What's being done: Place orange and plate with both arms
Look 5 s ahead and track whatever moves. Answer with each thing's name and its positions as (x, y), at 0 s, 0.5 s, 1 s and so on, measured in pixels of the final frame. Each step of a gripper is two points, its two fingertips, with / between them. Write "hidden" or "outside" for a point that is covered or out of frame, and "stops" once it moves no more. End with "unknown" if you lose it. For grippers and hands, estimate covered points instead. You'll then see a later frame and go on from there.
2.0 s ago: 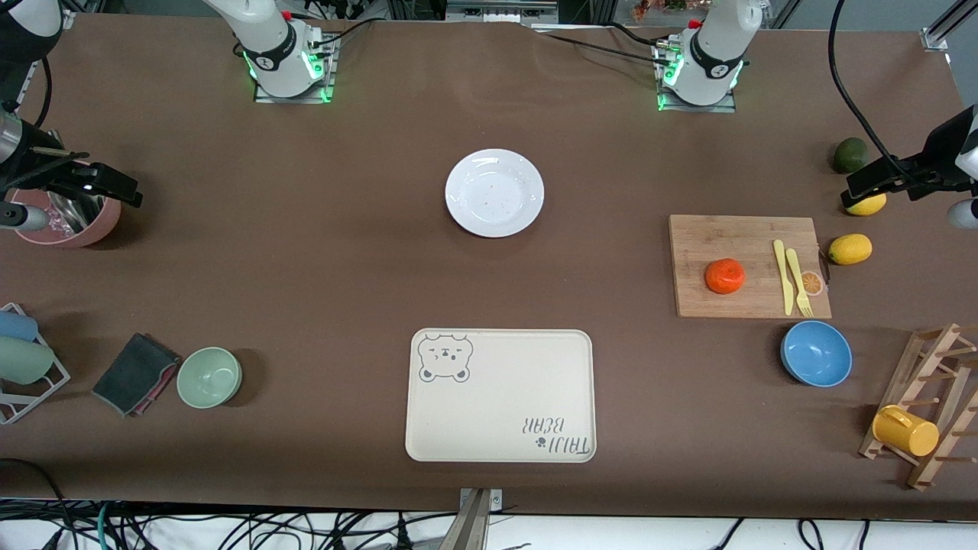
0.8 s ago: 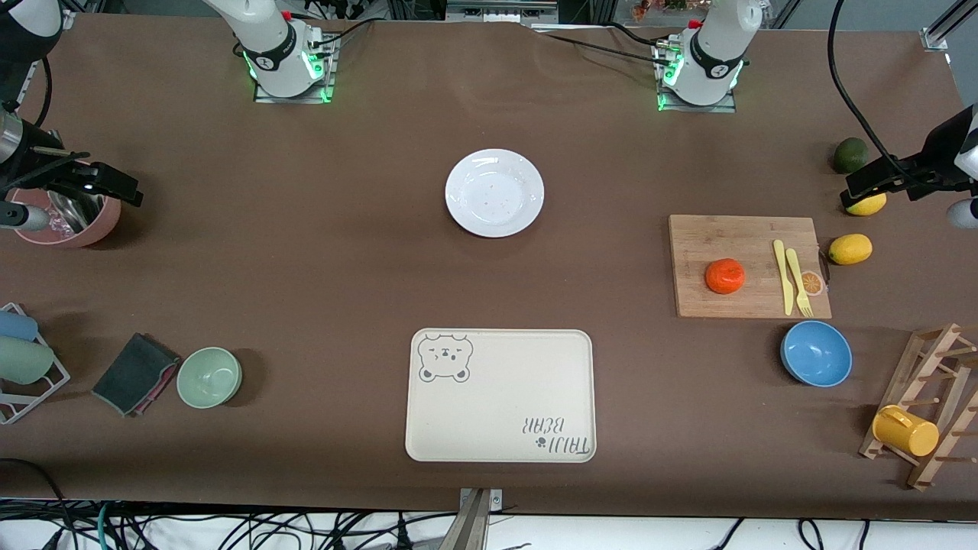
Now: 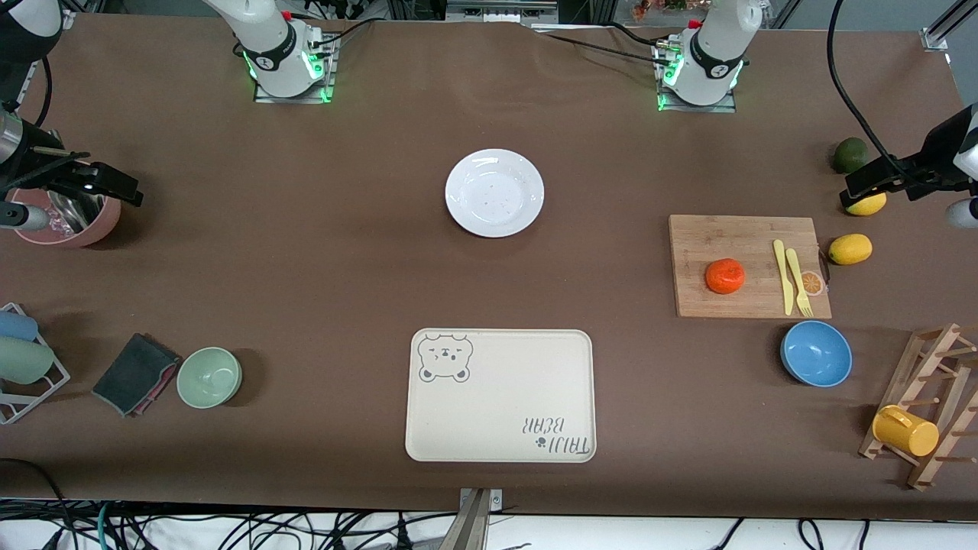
robot's left gripper: (845, 199)/(906, 194) (836, 199)/(897, 194) (825, 197)/(887, 195) (809, 220)/(868, 218) (791, 260)/(844, 257) (751, 293)/(797, 290) (725, 290)/(767, 287) (727, 287)/(767, 283) (720, 281)/(759, 277) (709, 280)/(748, 277) (710, 282)/(742, 280)

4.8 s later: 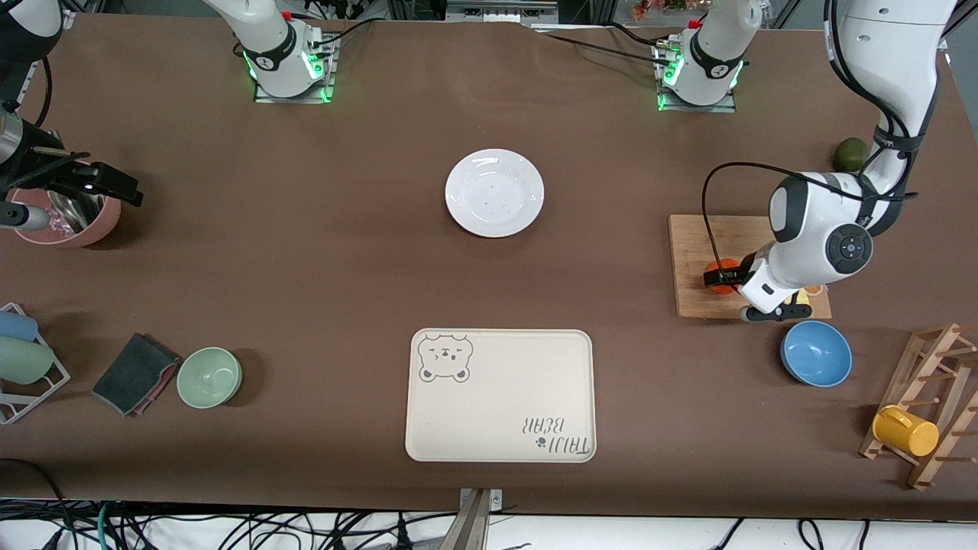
orange: (724, 277) (721, 275) (717, 274) (611, 237) (541, 220) (511, 196) (499, 187) stops
robot's left gripper: (708, 282)/(745, 279) (713, 285)/(742, 284) (710, 282)/(743, 283) (592, 238)/(624, 240) (524, 227)/(553, 223) (496, 202)/(525, 197) (487, 194)/(514, 188) (482, 196)/(516, 188) (494, 216)/(531, 203) (644, 290)/(673, 266) (787, 280)/(808, 251)
robot's right gripper: (80, 194)/(137, 201) (80, 194)/(137, 201) (80, 194)/(137, 201) (80, 194)/(137, 200) (80, 194)/(137, 200) (80, 194)/(137, 200) (80, 194)/(137, 200) (83, 193)/(140, 199) (126, 193)/(176, 196) (264, 219)/(303, 215) (342, 199)/(375, 197)

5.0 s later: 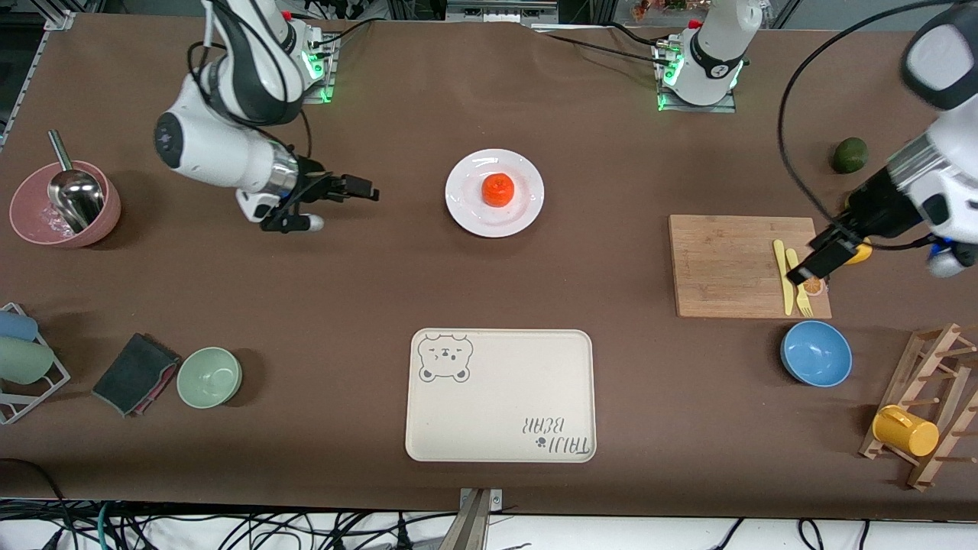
orange: (498, 189) (498, 189) (498, 189) (498, 189) (498, 189) (498, 189) (498, 189) (502, 193) (503, 194) (509, 209) (515, 247)
white plate: (495, 192) (495, 192) (495, 192) (495, 192) (495, 192) (495, 192) (495, 192) (497, 194) (498, 194) (504, 209) (510, 247)
robot's left gripper: (790, 278)/(811, 250) (854, 221)/(905, 201) (840, 199)/(906, 198) (829, 179)/(893, 180) stops
robot's right gripper: (344, 198)/(376, 197) (395, 185)/(424, 182) (415, 191)/(436, 188) (437, 193)/(457, 188) (441, 197)/(460, 192) (449, 203)/(467, 196) (453, 205)/(466, 197) (458, 207)/(460, 205) (461, 207)/(462, 206) (464, 218)/(464, 217) (467, 251)/(468, 250)

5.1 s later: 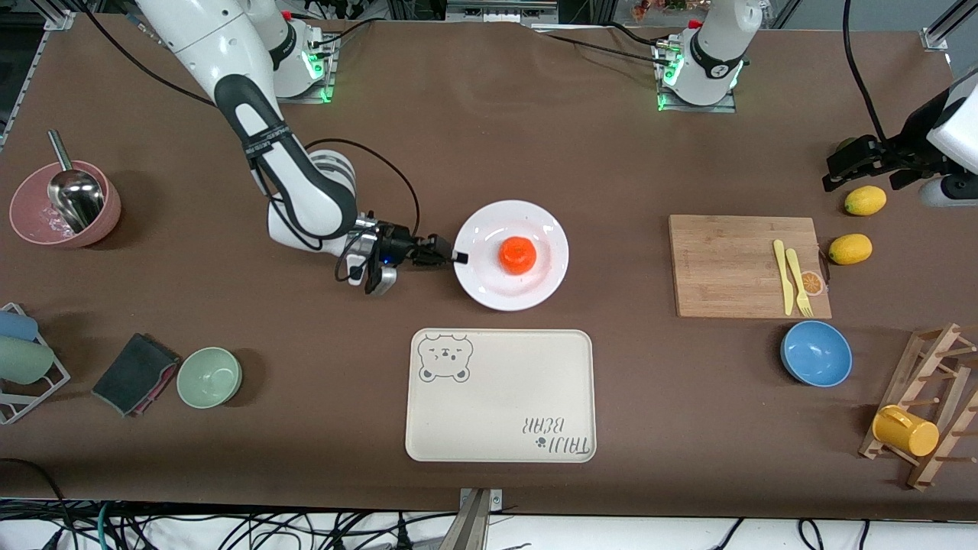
orange: (516, 255) (511, 305) (505, 355) (502, 384) stops
white plate: (510, 255) (504, 304) (499, 353) (495, 383) stops
robot's right gripper: (467, 261)/(467, 260) (461, 324)/(462, 324) (454, 363)/(455, 363) (450, 376)/(451, 377) (447, 377)/(454, 379) (437, 380)/(453, 381) (435, 378)/(455, 373) (397, 359)/(421, 345) (297, 315)/(326, 296) (205, 279)/(246, 259) (197, 252)/(251, 243)

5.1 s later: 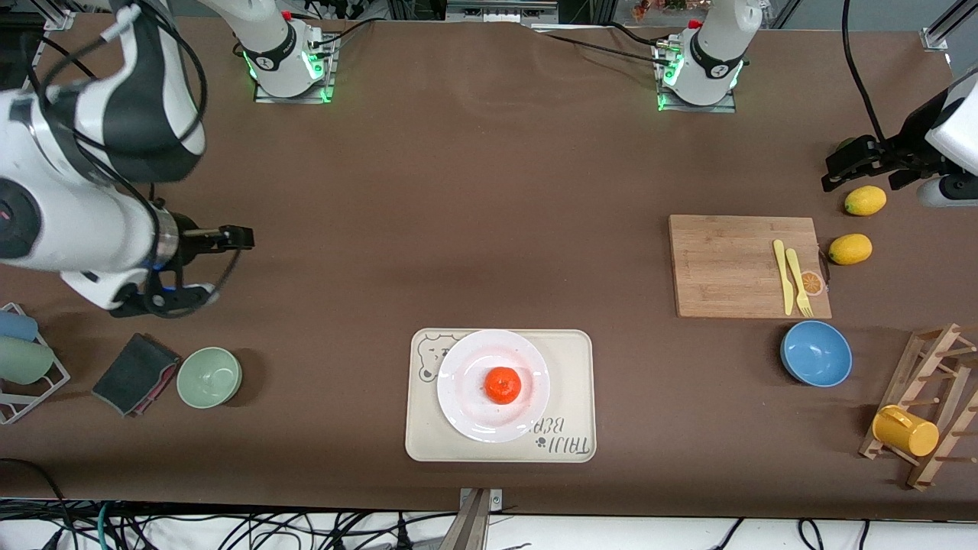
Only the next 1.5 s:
robot's right gripper: (191, 251)/(245, 243) (128, 202)/(182, 199) (66, 169)/(125, 171) (80, 183)/(137, 185)

